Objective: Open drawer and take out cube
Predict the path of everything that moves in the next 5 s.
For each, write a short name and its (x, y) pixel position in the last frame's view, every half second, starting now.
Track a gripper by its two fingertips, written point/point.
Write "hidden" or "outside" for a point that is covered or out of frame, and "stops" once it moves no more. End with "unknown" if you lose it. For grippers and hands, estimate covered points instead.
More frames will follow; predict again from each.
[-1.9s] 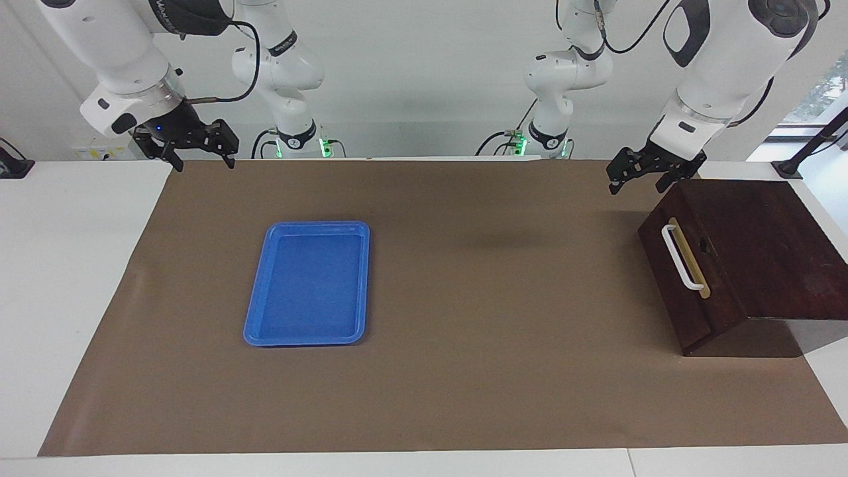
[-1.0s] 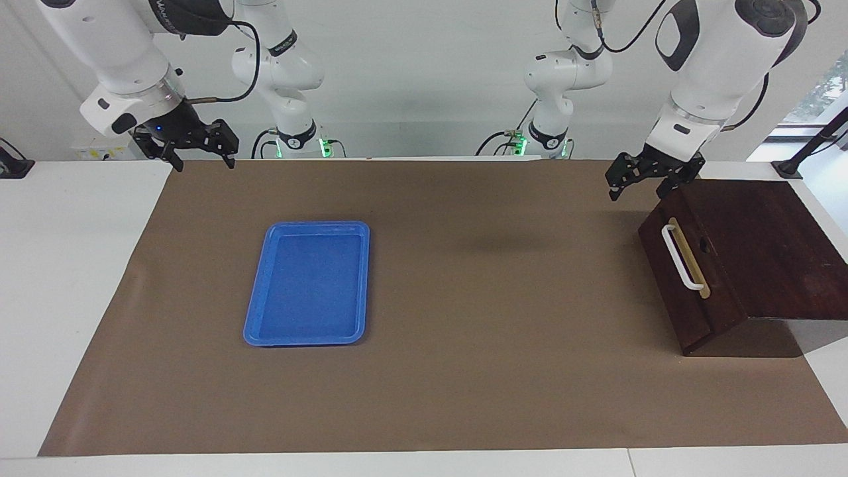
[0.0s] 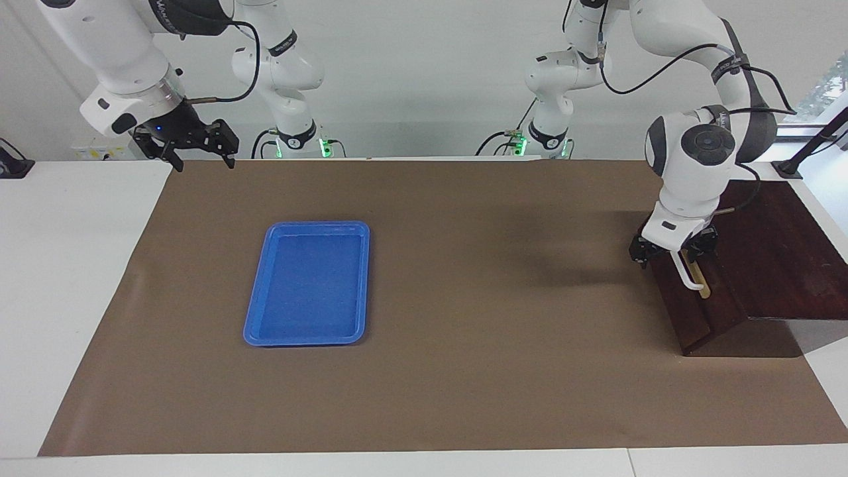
dark wooden drawer with white handle: (742, 266) (742, 266) (739, 266) (721, 267) (695, 268) (685, 268) stops
yellow cube: hidden hidden hidden (701, 254) (676, 255) (665, 256) stops
robot's left gripper: (646, 266)/(690, 260) (650, 268)/(693, 263) (640, 269)/(682, 265) (616, 271)/(658, 269) (588, 270)/(630, 272) (584, 265)/(628, 266) (601, 251)/(644, 243) (688, 244)/(704, 217) (685, 254)/(675, 220) (685, 263)/(673, 229) (693, 276)/(678, 243)

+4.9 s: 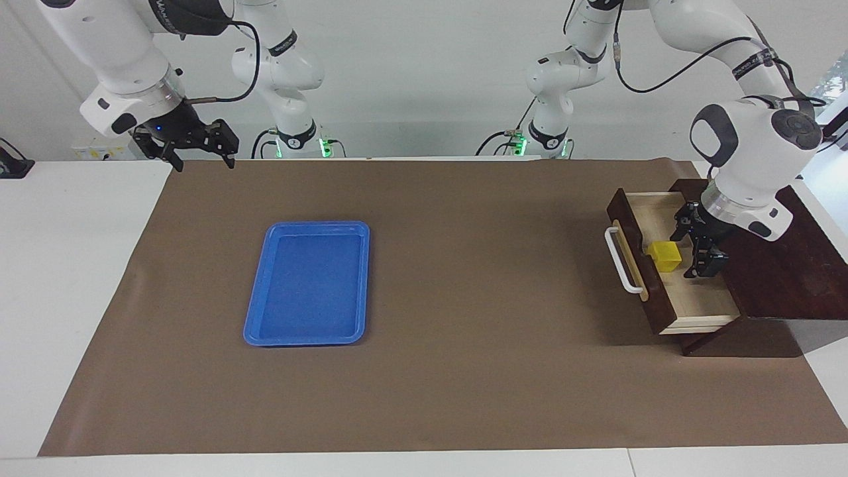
yellow cube: (665, 256) (665, 256) (667, 255) (664, 250) (646, 231) (575, 236) (538, 230) (533, 231) stops
robot's left gripper: (691, 275)/(677, 242) (689, 278)/(674, 245) (678, 274)/(669, 254) (692, 262)/(682, 242) (652, 248)/(643, 226) (581, 246)/(568, 225) (554, 240)/(540, 220) (552, 241)/(539, 221) stops
robot's right gripper: (182, 168)/(230, 165) (182, 168)/(230, 165) (182, 168)/(229, 165) (181, 168)/(229, 165) (181, 168)/(229, 165) (206, 175)/(248, 176) (301, 184)/(328, 198) (390, 208)/(401, 232) (431, 209)/(447, 235) (465, 233)/(480, 264) (492, 222)/(510, 252)

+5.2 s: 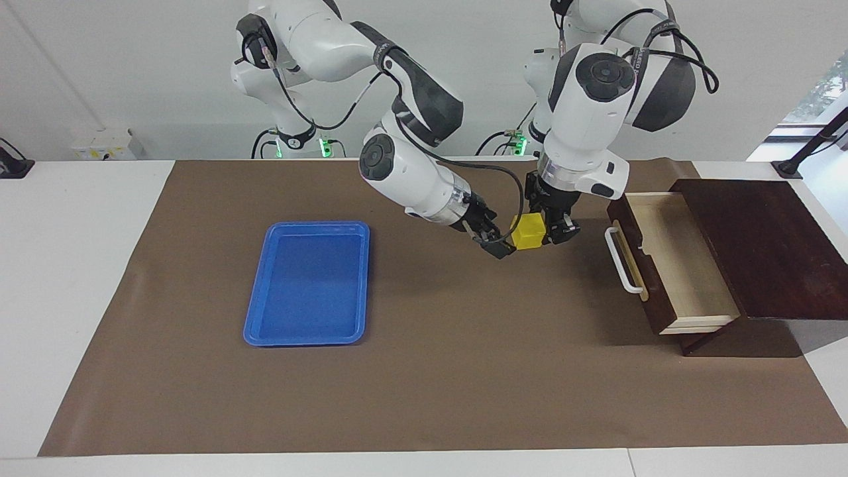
dark wooden drawer with white handle: (685, 268) (685, 268) (685, 268) (685, 268) (685, 268) (685, 268) (685, 268) (686, 268) (694, 265) (719, 264) (733, 265)
yellow cube: (527, 231) (527, 231) (525, 230) (521, 228) (517, 227) (506, 235) (485, 248) (386, 284) (298, 312) (285, 305) (280, 302)
robot's left gripper: (548, 242)/(534, 222) (547, 242)/(534, 222) (544, 241)/(531, 221) (536, 240)/(525, 219) (530, 242)/(519, 221) (536, 245)/(518, 210) (560, 248)/(544, 212) (602, 265)/(590, 232) (650, 266)/(640, 234) (684, 264)/(671, 232) (706, 260)/(695, 228)
robot's right gripper: (494, 219)/(512, 250) (494, 218)/(511, 249) (501, 214)/(519, 245) (505, 211)/(523, 241) (506, 222)/(517, 242) (501, 228)/(510, 248) (476, 241)/(483, 262) (361, 298)/(357, 323) (306, 303)/(301, 326) (289, 294)/(285, 315) (283, 293)/(280, 314)

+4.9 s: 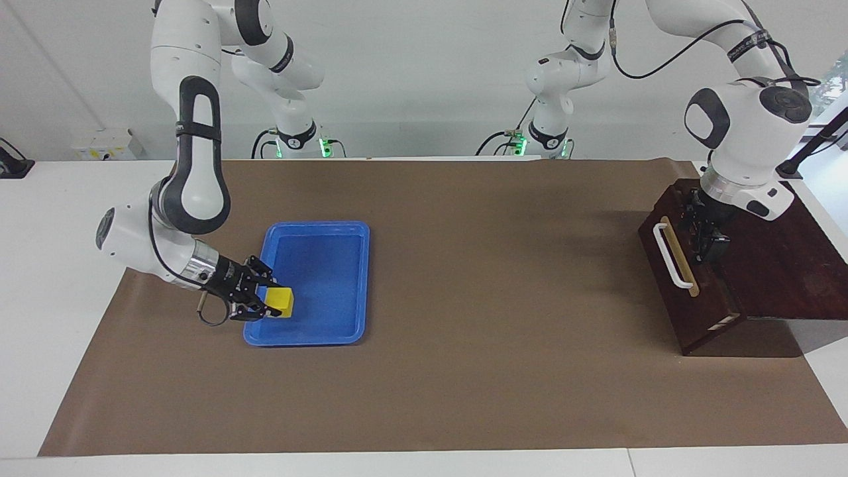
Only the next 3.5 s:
robot's left gripper: (699, 261)/(687, 230) (707, 259)/(699, 228) (683, 237)/(698, 211) (641, 193)/(679, 184) (619, 189)/(660, 185) (629, 193)/(670, 188) (628, 200)/(670, 196) (623, 196)/(666, 196)
robot's right gripper: (283, 293)/(279, 313) (284, 292)/(282, 312) (284, 291)/(282, 311) (283, 284)/(279, 317) (264, 268)/(265, 300) (222, 229)/(250, 242) (171, 170)/(220, 170) (164, 166)/(214, 164)

